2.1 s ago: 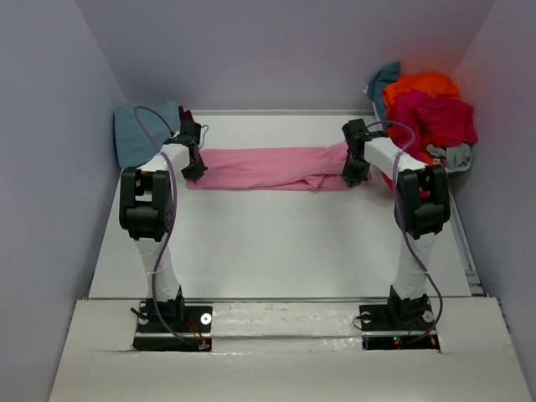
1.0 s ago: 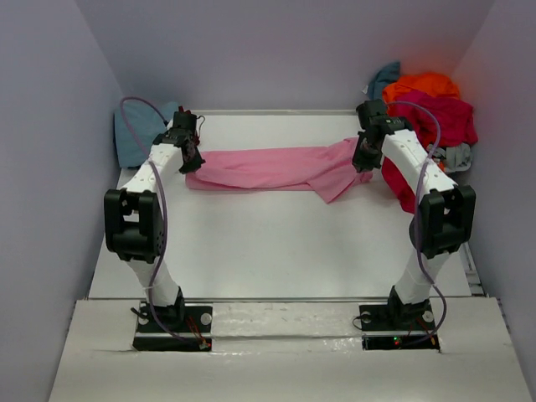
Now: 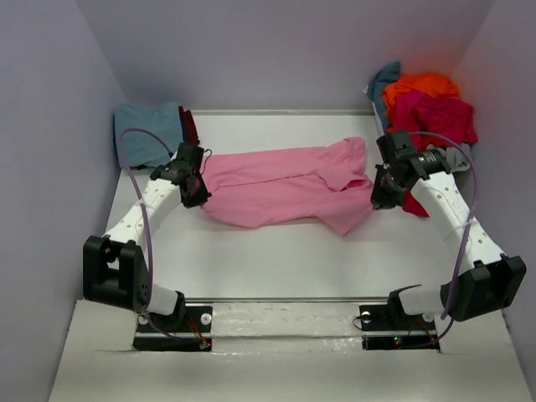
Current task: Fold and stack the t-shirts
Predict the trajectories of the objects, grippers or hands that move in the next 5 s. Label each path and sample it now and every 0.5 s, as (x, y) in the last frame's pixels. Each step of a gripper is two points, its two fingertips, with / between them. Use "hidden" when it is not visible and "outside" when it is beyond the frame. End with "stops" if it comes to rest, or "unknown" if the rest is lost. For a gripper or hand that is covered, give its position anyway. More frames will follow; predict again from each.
pink t-shirt: (290, 185) (288, 182) (282, 176) (279, 172) stops
robot's left gripper: (201, 202)/(201, 202) (199, 201)/(199, 201) (185, 177)/(185, 177) (186, 169)/(186, 169) (189, 165)/(189, 165) (190, 168)/(190, 168) (190, 170)/(190, 170) (188, 169)/(194, 166) (186, 166)/(205, 157) (184, 167)/(205, 159) (190, 178)/(210, 172)
robot's right gripper: (377, 206)/(377, 206) (376, 210)/(376, 210) (358, 167)/(358, 167) (371, 153)/(371, 153) (365, 158)/(365, 158) (357, 170)/(357, 170) (359, 159)/(359, 159) (350, 156)/(368, 162) (352, 159)/(371, 164) (351, 172)/(360, 174) (349, 177)/(352, 177)

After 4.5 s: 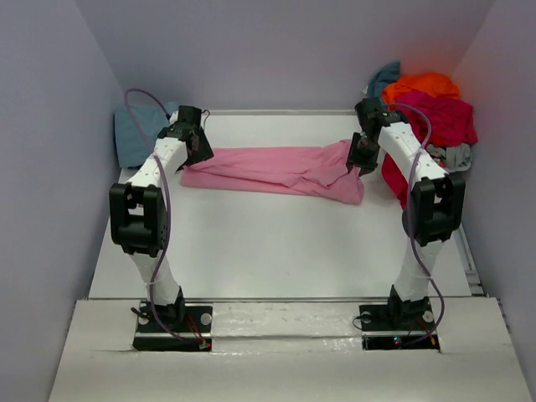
robot's left gripper: (184, 167)/(205, 159) (190, 178)/(210, 172) (192, 181)/(212, 175) stops
robot's right gripper: (351, 172)/(360, 174) (349, 177)/(352, 177) (336, 184)/(338, 185) (331, 181)/(332, 181) (325, 167)/(326, 167) (326, 175)/(334, 176) (320, 183)/(328, 184) (325, 185)/(327, 186) (326, 181)/(326, 181) (319, 163)/(319, 163) (313, 164)/(319, 164)

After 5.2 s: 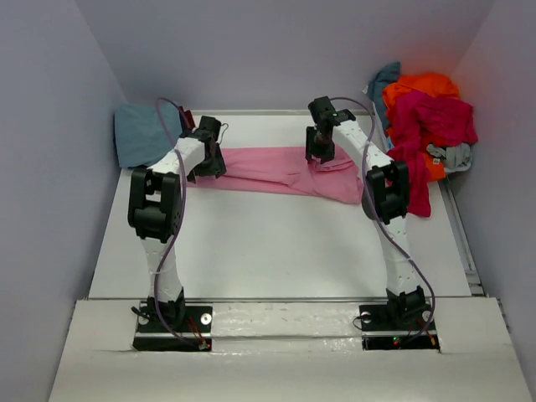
robot's right gripper: (310, 161)/(321, 162) (321, 157)/(332, 158) (327, 177)/(332, 177) (322, 178)/(326, 179) (323, 159)/(329, 160) (326, 151)/(332, 152) (327, 150)/(334, 152) (322, 151)/(328, 152) (296, 172)/(302, 173) (286, 183)/(291, 184) (281, 187)/(287, 187)

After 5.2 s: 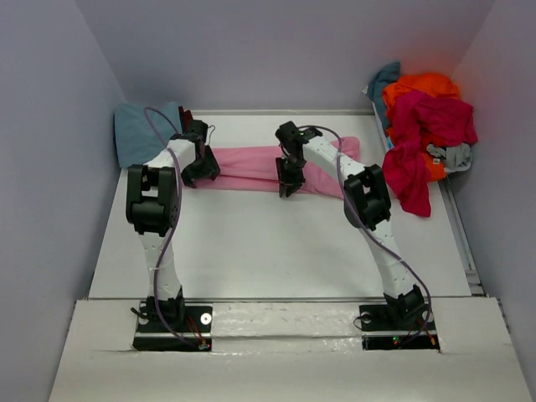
robot's left gripper: (194, 186)/(213, 179) (193, 188)/(212, 180) (193, 189)/(212, 181) (192, 192)/(211, 185) (191, 195)/(210, 188) stops
robot's right gripper: (281, 195)/(286, 195) (277, 185)/(282, 185) (278, 182)/(284, 182) (289, 171)/(296, 172) (293, 170)/(299, 171) (298, 157)/(304, 158) (301, 166)/(307, 166) (300, 173)/(306, 173) (304, 170)/(304, 170) (309, 165)/(309, 165) (312, 161)/(315, 162)

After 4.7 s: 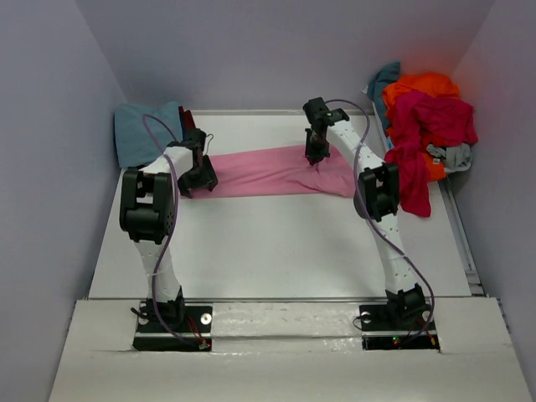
pink t-shirt: (276, 171) (276, 171) (276, 171) (276, 171) (276, 171) (274, 173) (271, 177) (269, 180) (271, 184) (272, 188) (273, 190)
robot's left gripper: (190, 196)/(210, 189) (190, 196)/(209, 190) (190, 197)/(210, 190) (190, 169)/(211, 163) (196, 175)/(215, 170) (194, 180)/(214, 175) (192, 190)/(211, 186) (205, 219)/(226, 217) (219, 241)/(240, 244) (225, 229)/(248, 233) (229, 221)/(250, 226)
robot's right gripper: (313, 162)/(313, 162) (305, 160)/(318, 162) (312, 146)/(327, 148) (320, 173)/(335, 175) (319, 175)/(333, 177) (315, 181)/(329, 183) (313, 181)/(326, 184) (314, 165)/(327, 169) (313, 150)/(326, 154) (320, 166)/(333, 169) (324, 159)/(338, 163)

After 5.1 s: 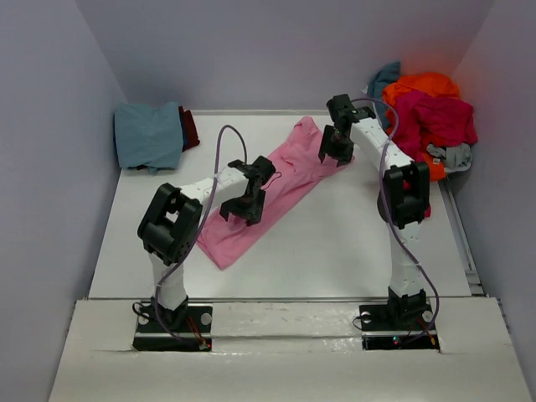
pink t-shirt: (273, 190) (273, 188) (269, 187) (274, 197) (279, 207) (283, 215) stops
robot's left gripper: (228, 219)/(248, 224) (223, 212)/(243, 217) (222, 216)/(242, 220) (237, 228)/(256, 236) (248, 237)/(266, 247) (262, 243)/(280, 255) (266, 242)/(283, 254) (269, 242)/(286, 254) (274, 238)/(291, 251) (254, 186)/(274, 192) (253, 165)/(273, 168)
robot's right gripper: (324, 161)/(338, 165) (320, 171)/(333, 174) (317, 163)/(330, 167) (315, 162)/(329, 165) (318, 161)/(333, 163) (322, 160)/(336, 162) (322, 149)/(328, 151) (313, 160)/(320, 161) (305, 158)/(315, 160) (312, 153)/(324, 155) (322, 169)/(334, 171)

